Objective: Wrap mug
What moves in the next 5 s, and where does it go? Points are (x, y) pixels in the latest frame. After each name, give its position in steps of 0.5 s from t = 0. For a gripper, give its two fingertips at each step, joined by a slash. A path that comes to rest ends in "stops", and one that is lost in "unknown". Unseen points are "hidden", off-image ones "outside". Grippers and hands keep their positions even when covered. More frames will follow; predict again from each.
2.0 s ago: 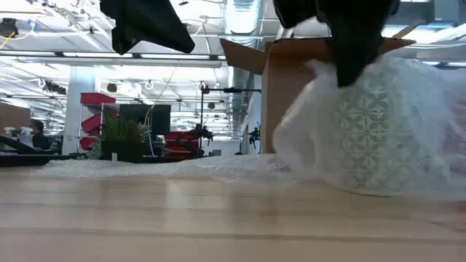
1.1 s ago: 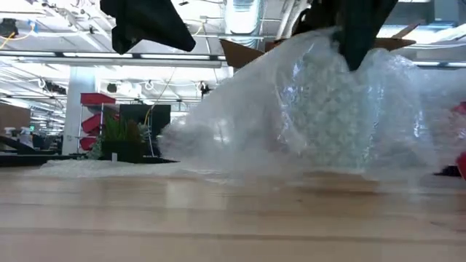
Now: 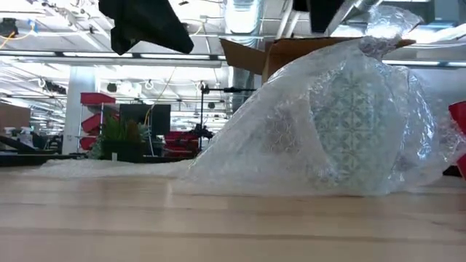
green patterned mug: (352, 132) (352, 132) (352, 132) (352, 132) (352, 132) (350, 131) (348, 130) (371, 137) (396, 150) (400, 153) (383, 147)
bubble wrap sheet: (331, 124) (328, 130) (324, 136) (329, 132) (330, 131) (334, 133) (335, 135) (359, 140) (372, 146) (373, 147) (360, 145)
right gripper: (318, 31)/(324, 22) (333, 86)/(331, 73) (348, 142)/(339, 124) (367, 100)/(346, 87) (342, 61)/(332, 52) (348, 87)/(338, 76) (352, 97)/(356, 90) (349, 63)/(374, 49) (414, 51)/(449, 57) (394, 83)/(449, 101) (358, 97)/(392, 113)

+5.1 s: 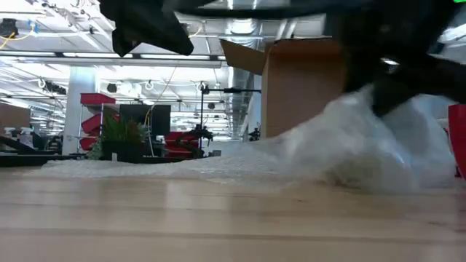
green patterned mug: (379, 146) (386, 89) (355, 115) (349, 125) (352, 125) (355, 126) (355, 126) (355, 126) (355, 126) (358, 125) (363, 124)
bubble wrap sheet: (357, 144) (351, 97) (344, 118) (344, 126) (346, 126) (348, 127) (349, 126) (349, 125) (350, 125) (352, 124) (356, 122)
left gripper: (189, 52)/(119, 54) (177, 57)/(113, 56) (170, 63)/(109, 58) stops
right gripper: (351, 98)/(379, 113) (368, 38)/(385, 37) (357, 78)/(360, 68) (353, 79)/(350, 71) (352, 70)/(348, 62) (351, 60)/(346, 53) (346, 73)/(345, 65) (353, 93)/(349, 83) (346, 86)/(343, 77) (349, 122)/(345, 111) (358, 128)/(353, 117)

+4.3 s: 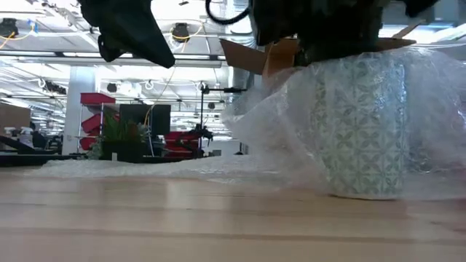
green patterned mug: (355, 126) (361, 125) (367, 124) (365, 124) (353, 126) (352, 127) (348, 127) (347, 127) (351, 127) (348, 128) (345, 128)
right gripper: (346, 120)/(342, 109) (354, 126)/(350, 115) (363, 131)/(358, 120) (366, 111)/(362, 101) (363, 53)/(361, 45) (358, 119)/(355, 109) (350, 53)/(349, 45) (343, 60)/(341, 52) (353, 110)/(349, 100) (343, 86)/(341, 77) (336, 66)/(332, 59)

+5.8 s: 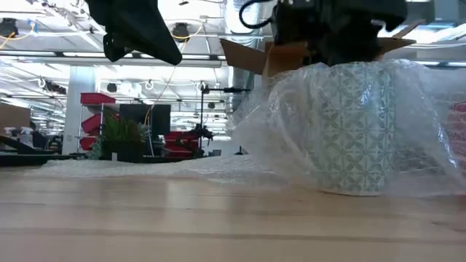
green patterned mug: (345, 128) (353, 119) hidden hidden hidden hidden hidden hidden hidden hidden hidden
bubble wrap sheet: (186, 170) (186, 170) (186, 170) (186, 170) (186, 170) (183, 170) (178, 170) (168, 172) (166, 172) stops
open cardboard box: (320, 103) (320, 103) (320, 103) (320, 104) (320, 104) (313, 101) (304, 94) (304, 86) stops
right gripper: (349, 106)/(339, 100) (349, 93)/(341, 88) outside outside (299, 76)/(291, 73) (305, 87)/(297, 84) (312, 100)/(304, 97) (307, 89)/(299, 85) (310, 60)/(303, 56) (312, 42)/(305, 39) (309, 73)/(302, 69)

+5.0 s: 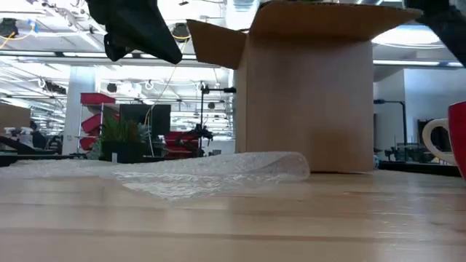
bubble wrap sheet: (164, 172) (164, 172) (164, 172) (164, 172) (164, 172) (164, 173) (167, 174) (173, 177) (174, 177) (178, 177) (179, 166)
left gripper: (178, 61)/(112, 59) (176, 63)/(113, 59) (169, 66)/(107, 61) (127, 89)/(76, 81) (52, 150)/(37, 148) (26, 169)/(19, 165) (48, 143)/(33, 143) (104, 9)/(58, 12) outside (0, 170)/(0, 170) (0, 159)/(0, 159)
right gripper: (309, 73)/(302, 69) outside outside outside outside (192, 165)/(189, 159) (276, 195)/(271, 187) (465, 167)/(465, 160) outside outside outside

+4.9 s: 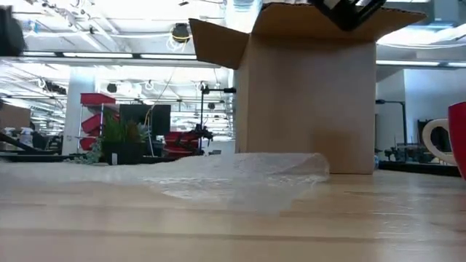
bubble wrap sheet: (181, 178) (175, 120) (200, 127) (209, 137) (217, 146) (219, 158) (212, 176) (208, 187) stops
left gripper: (0, 159)/(0, 159) outside outside outside outside (204, 4)/(198, 1) outside outside (43, 59)/(13, 56) (40, 73)/(14, 75) (43, 74)/(17, 76)
right gripper: outside outside (284, 216)/(271, 209) (301, 217)/(287, 210) (318, 218)/(303, 212) (341, 220)/(325, 214) (375, 224)/(354, 217) (382, 206)/(361, 200) (352, 170)/(337, 165) (329, 157)/(315, 149) (308, 142)/(295, 127)

